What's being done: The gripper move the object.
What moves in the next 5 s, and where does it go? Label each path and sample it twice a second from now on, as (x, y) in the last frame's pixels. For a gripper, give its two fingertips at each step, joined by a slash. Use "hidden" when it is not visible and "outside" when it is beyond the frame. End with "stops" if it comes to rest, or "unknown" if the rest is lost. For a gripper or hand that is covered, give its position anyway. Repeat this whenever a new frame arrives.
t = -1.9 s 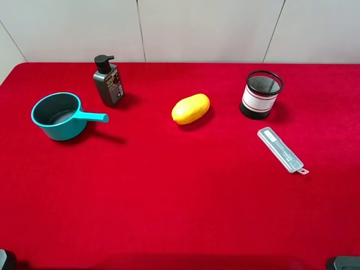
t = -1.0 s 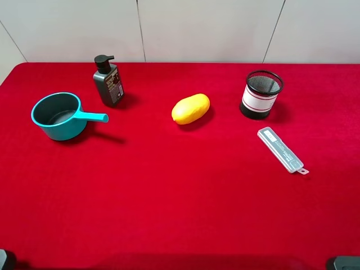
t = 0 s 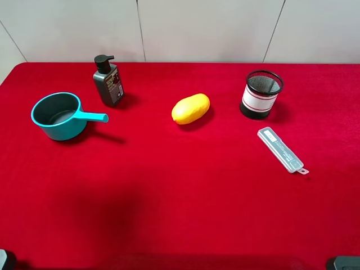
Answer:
dark pump bottle: (109, 82) (109, 82) (109, 82) (109, 82) (109, 82) (109, 82) (109, 82) (108, 81) (108, 81) (106, 75) (105, 57)
black robot gripper: outside (0, 36)/(27, 39) (19, 41)/(70, 46) (46, 52)/(91, 58) (65, 61)/(105, 68) (81, 71)/(117, 79) (91, 78)/(122, 86) (96, 80)/(120, 87) (99, 80)/(116, 86) (99, 75)/(113, 80) (98, 55)/(113, 60)

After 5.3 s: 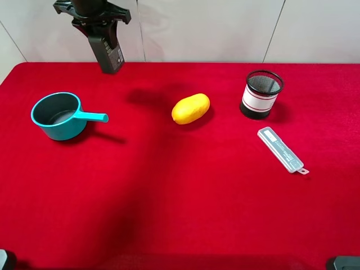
dark pump bottle: (105, 46) (133, 41) (172, 48) (204, 64) (229, 81) (241, 95) (250, 108) (248, 124) (247, 134) (250, 140) (252, 133)
black robot gripper: (97, 44)/(114, 49) (124, 37)/(141, 42) (163, 44)/(181, 51) (194, 61)/(212, 68) (218, 78)/(238, 86) (230, 91)/(252, 99) (238, 103)/(262, 111) (237, 120)/(261, 128) (235, 130)/(258, 137) (239, 136)/(261, 143) (241, 129)/(263, 136)

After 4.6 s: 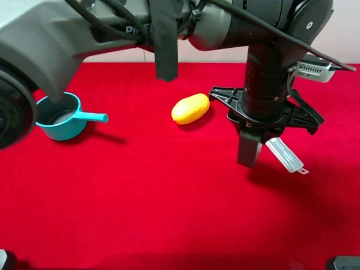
dark pump bottle: (251, 141) (252, 131) (257, 133) (257, 140) (259, 144) (262, 145) stops
black robot gripper: (240, 137)/(263, 143) (241, 127)/(263, 134) (246, 130)/(267, 136) (246, 137)/(266, 144) (244, 140)/(270, 149) (243, 139)/(277, 151) (243, 134)/(282, 148) (249, 117)/(293, 131) (260, 87)/(310, 101) (261, 45)/(316, 62) (255, 16)/(310, 37)

